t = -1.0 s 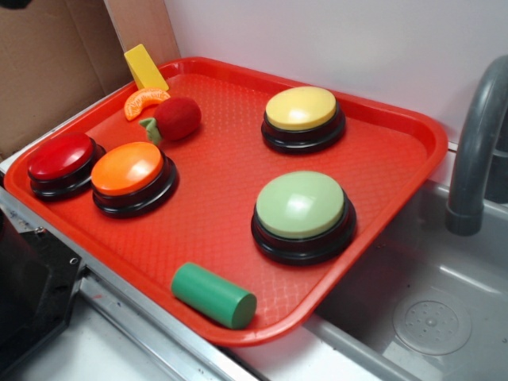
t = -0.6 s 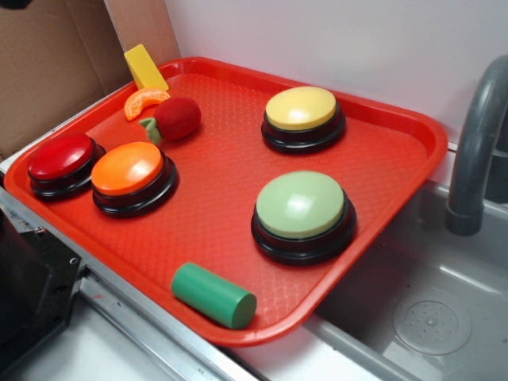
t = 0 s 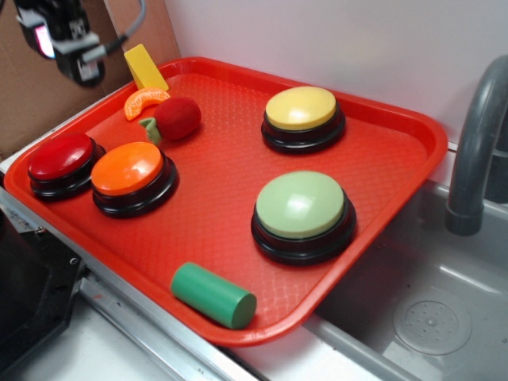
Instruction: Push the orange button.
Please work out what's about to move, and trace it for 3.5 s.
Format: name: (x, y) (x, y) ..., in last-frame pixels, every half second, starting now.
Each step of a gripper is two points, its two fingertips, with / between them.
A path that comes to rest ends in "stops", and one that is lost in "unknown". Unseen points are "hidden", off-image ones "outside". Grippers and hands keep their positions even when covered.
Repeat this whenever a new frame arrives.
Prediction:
robot's right gripper: (60, 59)/(91, 80) (108, 132)/(132, 166) (123, 147)/(147, 179) (97, 121)/(125, 153) (69, 94)/(104, 121) (60, 80)/(96, 107) (57, 70)/(94, 96) (50, 63)/(90, 87)

